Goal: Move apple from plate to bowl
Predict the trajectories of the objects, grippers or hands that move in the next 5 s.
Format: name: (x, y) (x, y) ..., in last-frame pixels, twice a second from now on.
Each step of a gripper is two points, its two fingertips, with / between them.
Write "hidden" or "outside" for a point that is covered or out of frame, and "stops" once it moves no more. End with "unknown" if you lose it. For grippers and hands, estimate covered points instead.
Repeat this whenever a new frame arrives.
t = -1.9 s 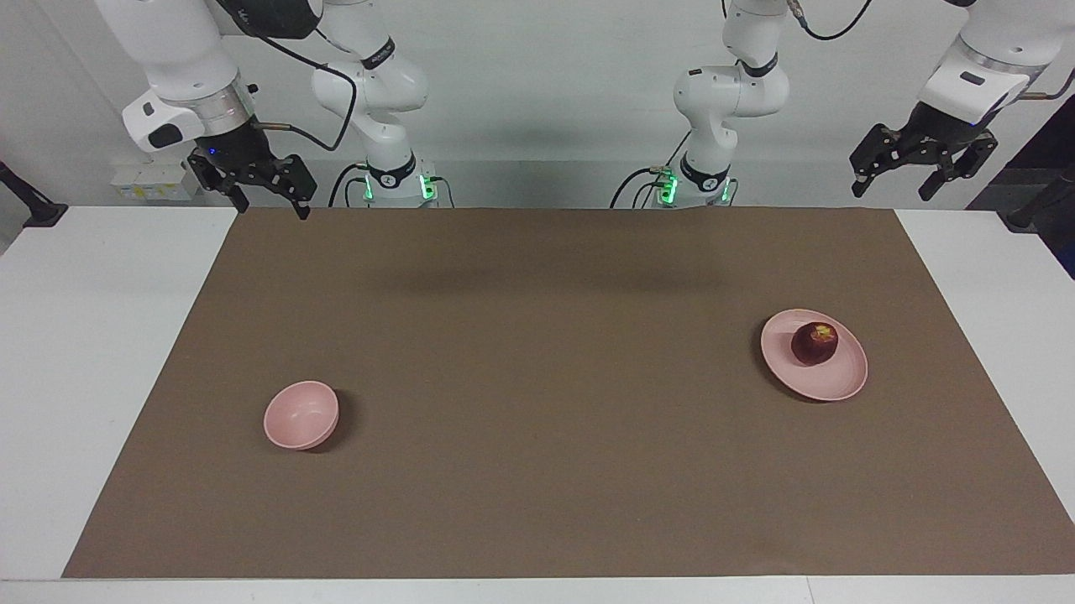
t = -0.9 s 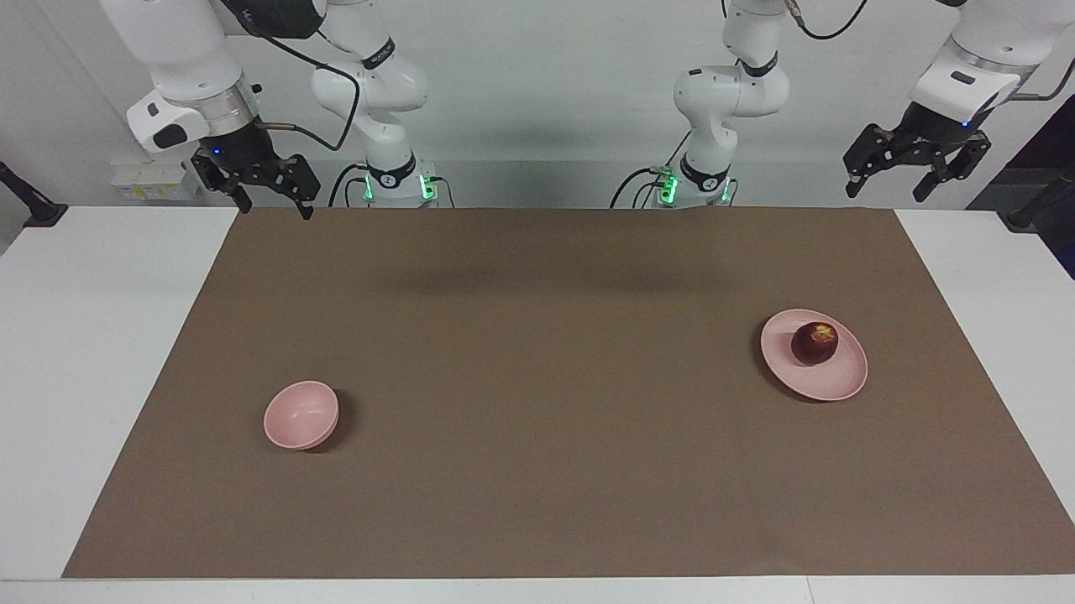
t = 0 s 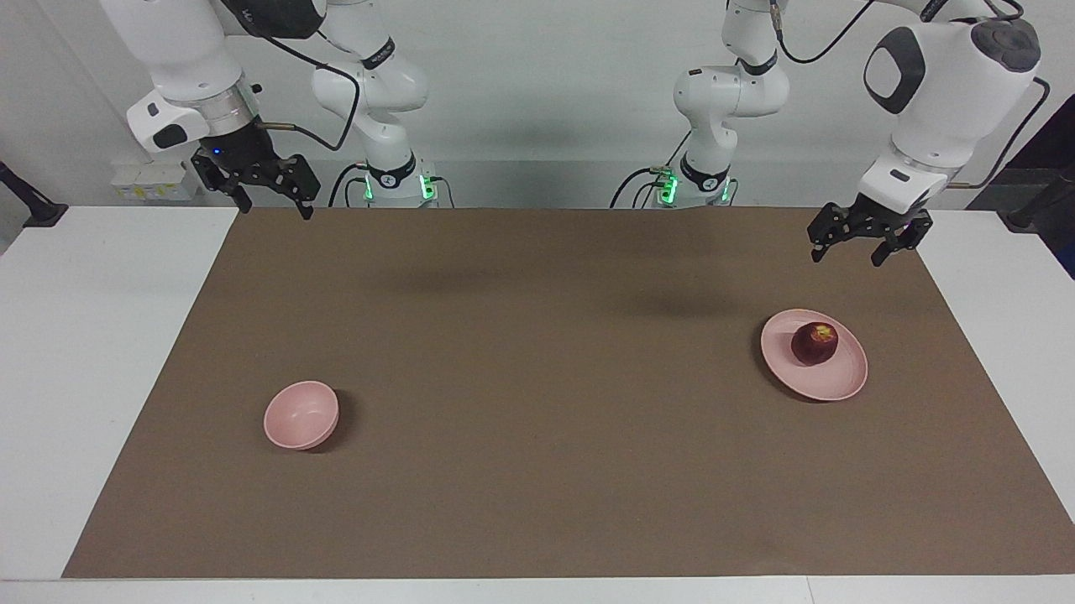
dark red apple: (815, 342) (815, 342) (815, 342) (815, 342) (816, 343) (823, 342) (788, 315) (712, 302) (652, 292) (628, 292) (621, 289)
robot's left gripper: (818, 260)/(873, 263) (804, 294)/(856, 295) (795, 328)/(842, 328) (799, 342)/(845, 341) (797, 341)/(832, 340) (810, 340)/(847, 339) (769, 308)/(805, 312) (686, 292)/(716, 302) (636, 280)/(660, 294) (614, 280)/(639, 296) (605, 275)/(630, 291)
robot's right gripper: (249, 209)/(306, 215) (249, 209)/(306, 215) (277, 208)/(331, 216) (355, 201)/(393, 217) (426, 189)/(452, 212) (457, 192)/(480, 219) (500, 205)/(515, 237) (542, 265)/(552, 301) (576, 288)/(581, 328) (598, 278)/(606, 315) (590, 279)/(604, 314)

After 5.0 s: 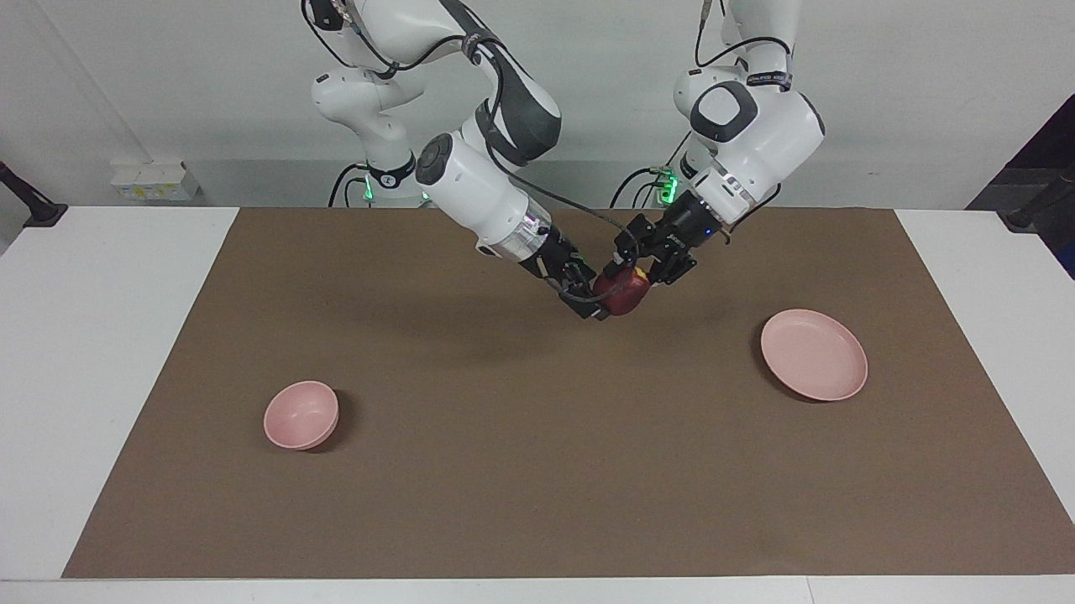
dark red apple: (623, 290) (610, 277) (608, 273) (608, 270) (564, 298) (518, 327) (456, 353) (387, 384) (326, 408) (299, 413) (302, 418)
robot's left gripper: (607, 276)/(632, 292) (588, 267)/(614, 283) (588, 266)/(613, 282) (587, 259)/(618, 280) (639, 254)/(673, 274) (737, 265)/(786, 273) (816, 228)/(877, 234) (850, 198)/(917, 206) (846, 187)/(911, 195) stops
robot's right gripper: (591, 279)/(605, 314) (595, 273)/(612, 306) (599, 278)/(614, 303) (600, 277)/(614, 302) (590, 285)/(604, 310) (515, 330)/(529, 354) (453, 355)/(476, 375) (378, 393)/(408, 406) (315, 415)/(349, 426) (289, 415)/(322, 426) (288, 418)/(328, 431)

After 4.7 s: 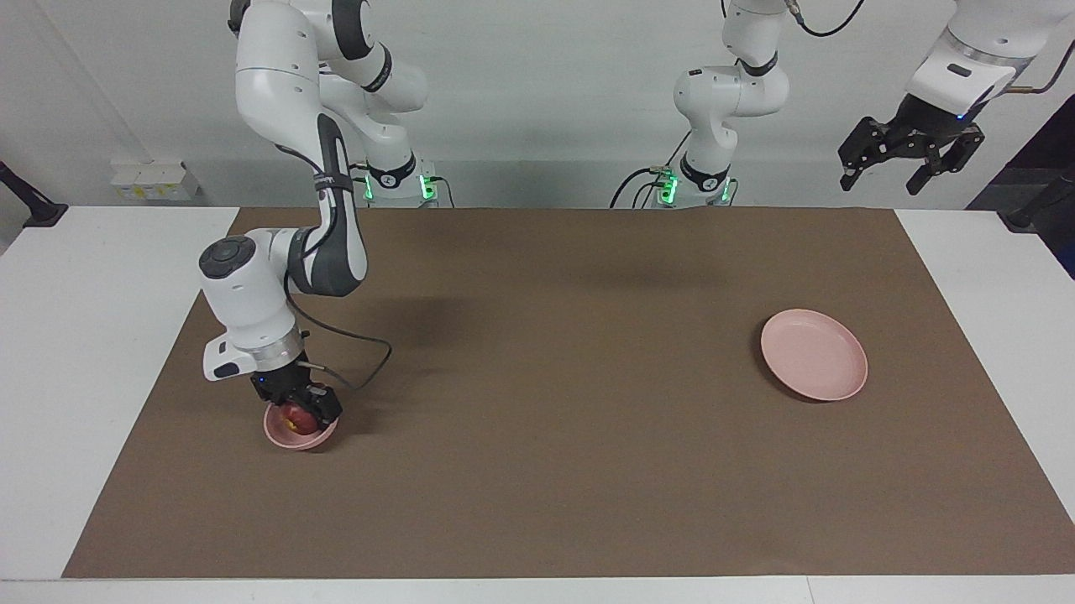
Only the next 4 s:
robot's right gripper: (293, 418)/(326, 429) (282, 418)/(325, 431) (260, 380)/(309, 390) (241, 297)/(296, 307) (236, 224)/(293, 234) (237, 226)/(295, 234) (237, 220)/(296, 225) stops

